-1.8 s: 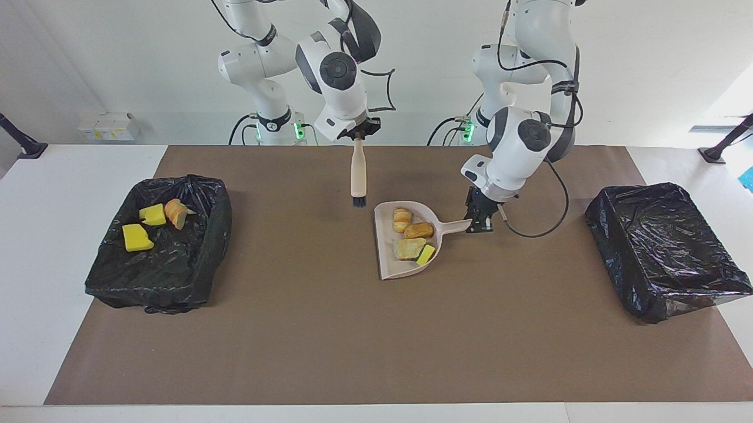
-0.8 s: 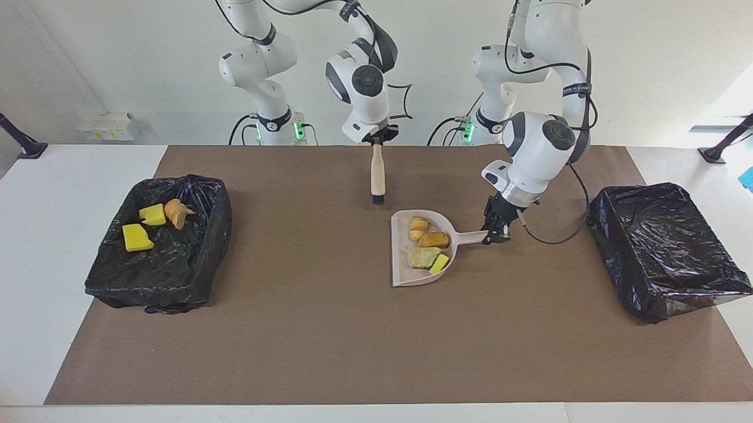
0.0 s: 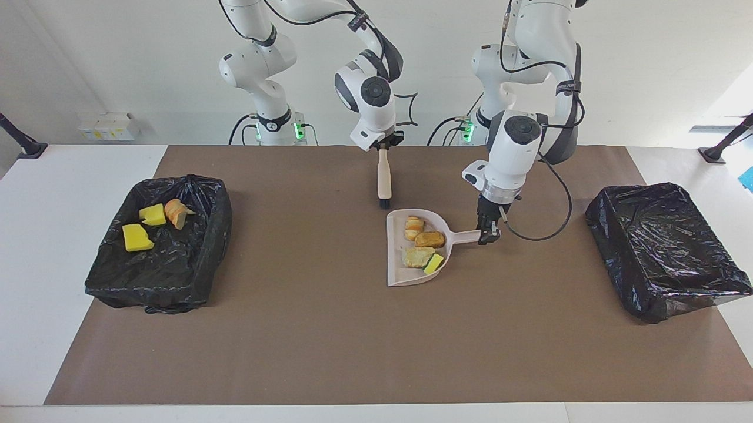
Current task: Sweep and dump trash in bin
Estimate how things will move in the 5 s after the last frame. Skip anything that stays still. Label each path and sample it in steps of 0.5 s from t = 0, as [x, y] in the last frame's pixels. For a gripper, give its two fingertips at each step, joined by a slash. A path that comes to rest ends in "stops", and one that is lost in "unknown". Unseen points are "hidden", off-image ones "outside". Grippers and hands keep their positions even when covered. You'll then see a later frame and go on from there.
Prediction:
pale pink dustpan: [420, 247] [420, 247] [435, 248] [479, 235] [535, 221] [609, 211] [677, 213] [722, 214] [731, 213] [679, 214] [605, 218]
small croissant piece: [413, 228] [413, 228] [426, 228] [468, 214] [521, 200] [592, 191] [651, 194] [639, 203] [637, 217] hidden hidden
golden brown nugget: [429, 240] [429, 240] [444, 240] [488, 227] [545, 214] [619, 204] [683, 204] [658, 235] [644, 243] hidden hidden
pale bread piece: [418, 257] [418, 257] [433, 258] [477, 247] [533, 233] [607, 223] [671, 225] [659, 256] [654, 262] stops
yellow and green sponge: [433, 263] [433, 263] [451, 265] [498, 255] [556, 243] [632, 232] [698, 231] [690, 253] [699, 278] stops
robot's left gripper: [479, 233]/[482, 244] [479, 234]/[481, 243] [495, 234]/[498, 244] [536, 225]/[540, 235] [609, 209]/[614, 219] [687, 193]/[694, 203] outside outside outside outside [692, 183]/[699, 194]
robot's right gripper: [379, 149]/[387, 148] [380, 151]/[387, 150] [374, 152]/[398, 151] [362, 168]/[391, 167] [296, 195]/[329, 199] [219, 175]/[257, 179] [156, 131]/[197, 136] [164, 131]/[205, 134] stops

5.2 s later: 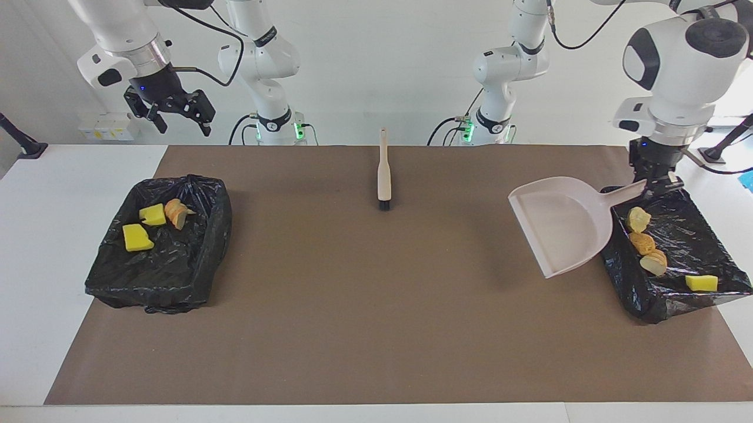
pale pink dustpan: [564, 222] [471, 232] [403, 243] [383, 265] stops
robot's left gripper: [640, 185]/[648, 195] [523, 181]/[533, 189] [428, 183]/[439, 187] [397, 209]/[407, 212] [391, 208]/[408, 212] [412, 220]/[445, 225] [476, 237]/[512, 236] [505, 223]/[544, 220] [560, 213]/[600, 211] [587, 163]/[626, 161] [576, 154]/[615, 153]

